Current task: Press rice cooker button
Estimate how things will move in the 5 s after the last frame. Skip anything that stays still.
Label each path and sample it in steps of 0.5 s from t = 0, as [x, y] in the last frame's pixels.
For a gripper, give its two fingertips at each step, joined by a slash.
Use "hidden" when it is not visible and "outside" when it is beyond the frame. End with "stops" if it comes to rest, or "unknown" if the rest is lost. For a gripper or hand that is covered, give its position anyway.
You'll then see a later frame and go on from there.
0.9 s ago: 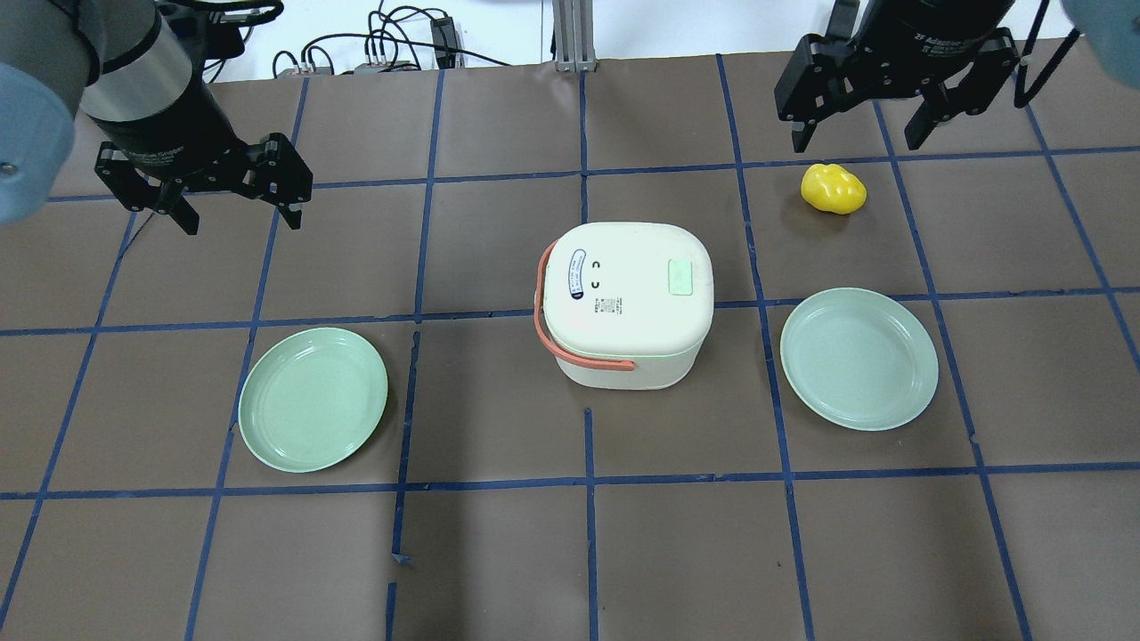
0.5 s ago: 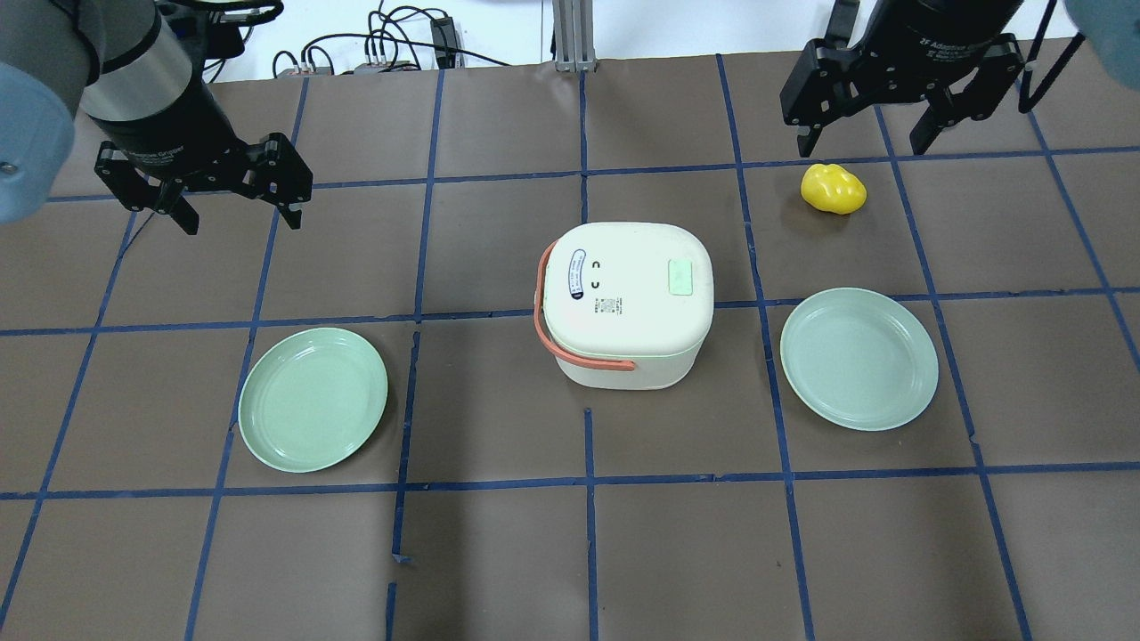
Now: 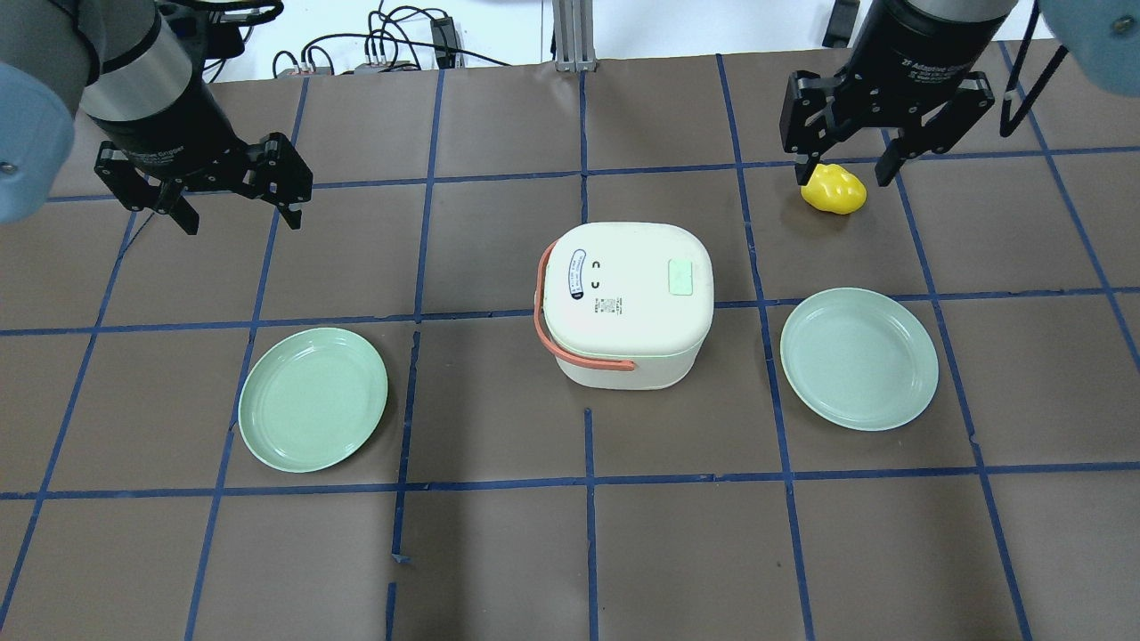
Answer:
robot's right gripper: [790, 178]/[861, 180] [788, 193]/[789, 193] [769, 211]/[770, 211] [767, 229]/[767, 229] [739, 245]/[740, 245] [693, 257]/[694, 258] [681, 264]/[681, 264] stops

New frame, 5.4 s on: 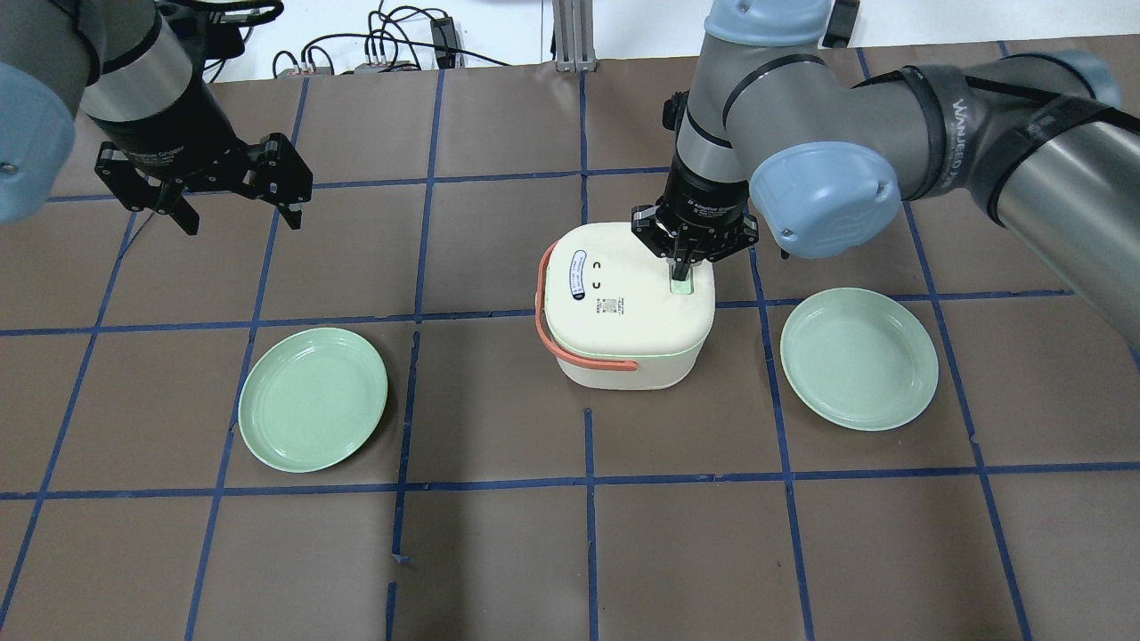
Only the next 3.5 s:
robot's right gripper: [680, 271]/[680, 271] [680, 267]/[680, 267] [670, 224]/[697, 227] [710, 161]/[756, 165] [783, 156]/[842, 152] [814, 166]/[914, 153] stops

